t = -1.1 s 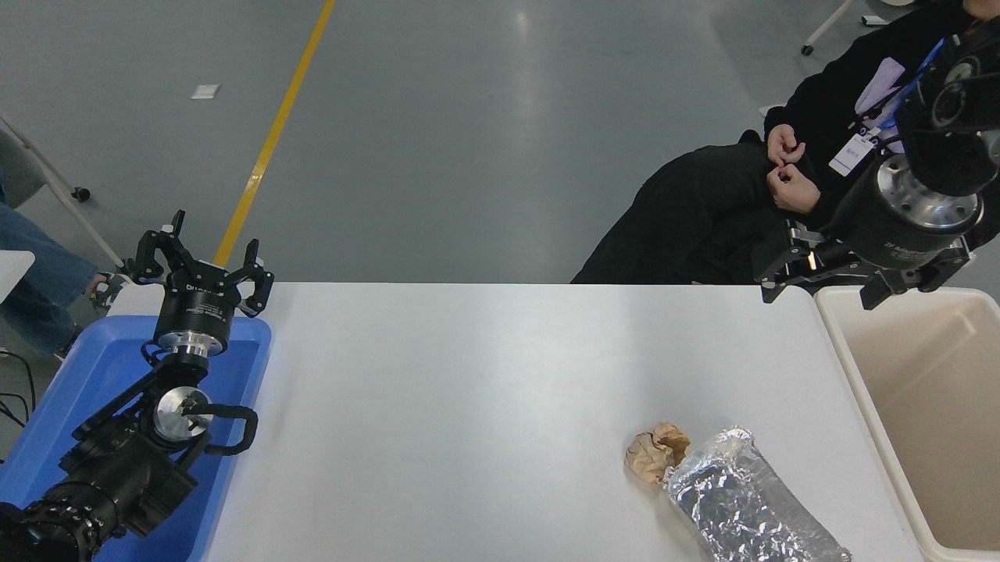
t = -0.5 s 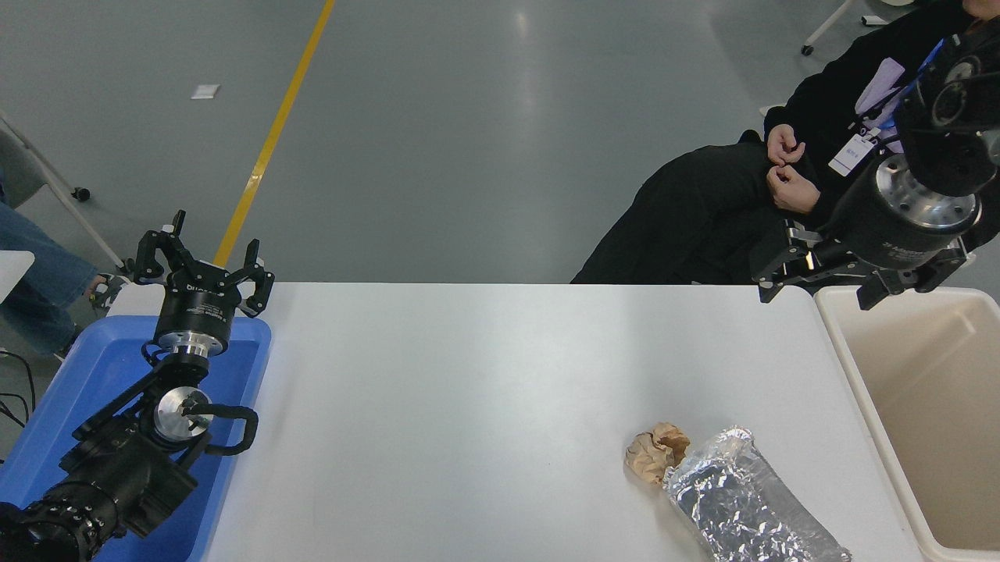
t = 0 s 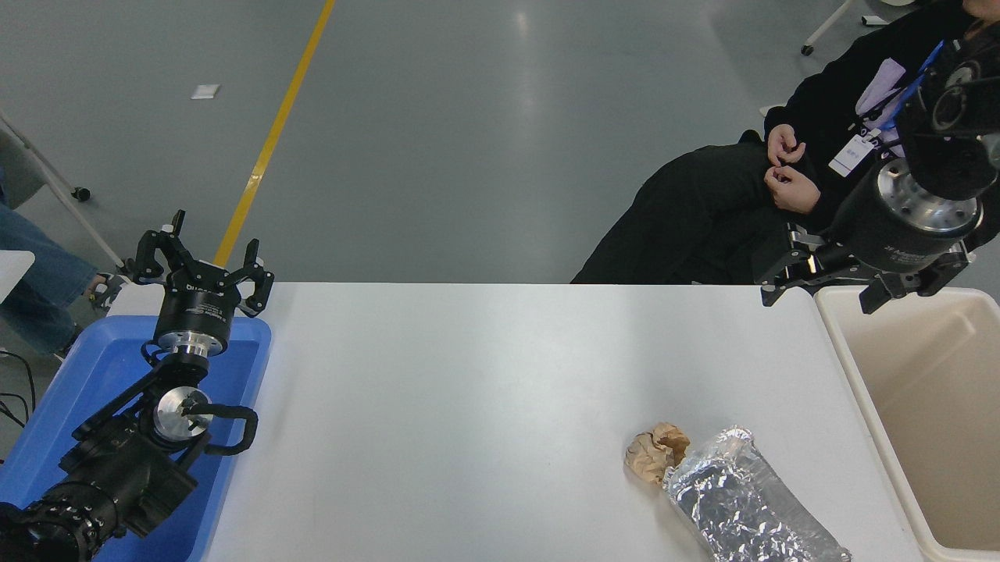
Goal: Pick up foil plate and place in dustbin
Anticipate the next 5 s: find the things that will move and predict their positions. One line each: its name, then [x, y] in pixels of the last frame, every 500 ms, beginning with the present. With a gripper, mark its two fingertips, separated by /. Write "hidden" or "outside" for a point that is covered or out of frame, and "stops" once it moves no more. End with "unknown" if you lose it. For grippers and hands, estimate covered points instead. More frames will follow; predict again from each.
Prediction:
aluminium foil plate: [756, 512] [756, 512] [756, 512] [756, 512] [756, 512] [756, 512] [760, 495] [767, 472] [784, 417] [721, 310] [703, 274]
robot's right gripper: [773, 295]/[865, 303] [775, 300]/[867, 308] [762, 352]/[840, 348] [747, 414]/[812, 397] [761, 470]/[809, 458] [791, 498]/[801, 496] [796, 498]/[796, 498] [821, 473]/[821, 473] [846, 431]/[846, 431] [783, 317]/[783, 317] [767, 273]/[767, 273]

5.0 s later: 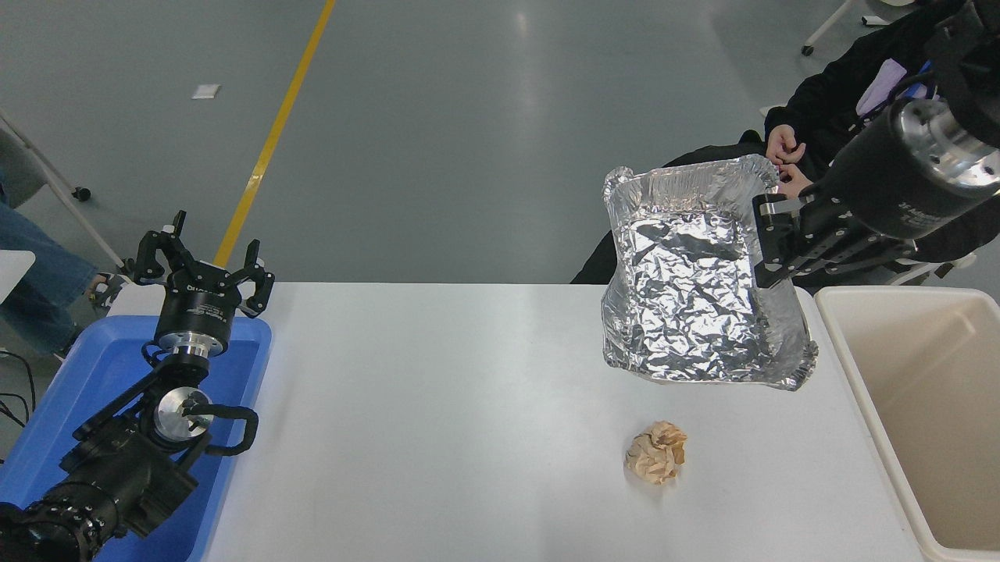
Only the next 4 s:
aluminium foil plate: [703, 273] [857, 242] [978, 305] [998, 342] [998, 363] [998, 370] hidden hidden hidden
robot's right gripper: [768, 273]/[768, 273] [950, 251]/[950, 251] outside outside outside outside outside [975, 369]/outside [889, 331]/[966, 376]

